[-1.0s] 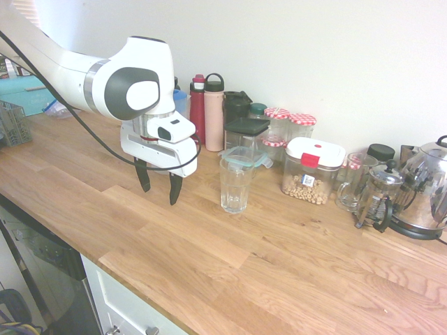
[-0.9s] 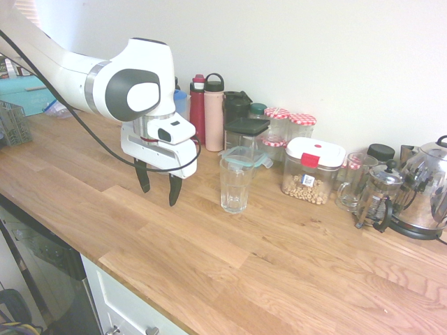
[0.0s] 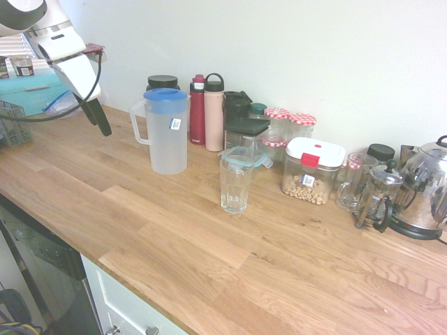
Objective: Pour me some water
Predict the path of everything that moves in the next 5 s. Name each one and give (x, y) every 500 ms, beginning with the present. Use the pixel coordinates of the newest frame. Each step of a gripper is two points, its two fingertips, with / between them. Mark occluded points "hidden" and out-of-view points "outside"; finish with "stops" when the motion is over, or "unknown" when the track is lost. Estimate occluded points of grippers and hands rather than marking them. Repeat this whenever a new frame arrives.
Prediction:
translucent pitcher with blue lid: (165, 131) (165, 131) (165, 131) (165, 130) (164, 130) (154, 120) (132, 117) (141, 143) (182, 167) (232, 168) (282, 169)
gripper: (108, 132)/(96, 122) (136, 112)/(127, 106) (145, 114)/(137, 107) (145, 113)/(140, 108) (142, 115)/(140, 113) (136, 107)/(135, 107) (104, 94)/(102, 93) (128, 116)/(124, 116) (198, 148)/(194, 149) (279, 135)/(275, 135) (301, 121)/(298, 122)

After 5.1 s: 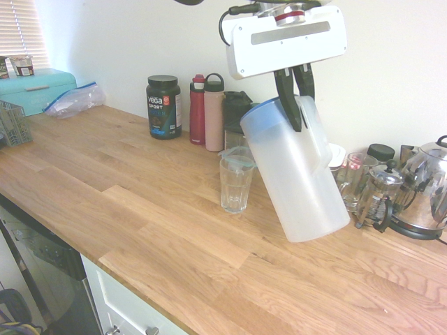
translucent pitcher with blue lid: (295, 169) (279, 171) (275, 188) (276, 184) (287, 171) (303, 155) (237, 138) (155, 101) (135, 94) (139, 110) (141, 127)
gripper: (301, 120)/(298, 121) (281, 120)/(278, 121) (275, 140)/(273, 142) (276, 139)/(274, 141) (293, 121)/(290, 122) (334, 108)/(329, 109) (251, 122)/(247, 122) (134, 75)/(131, 76) (126, 79)/(125, 79) (128, 97)/(127, 97) (130, 114)/(128, 115)

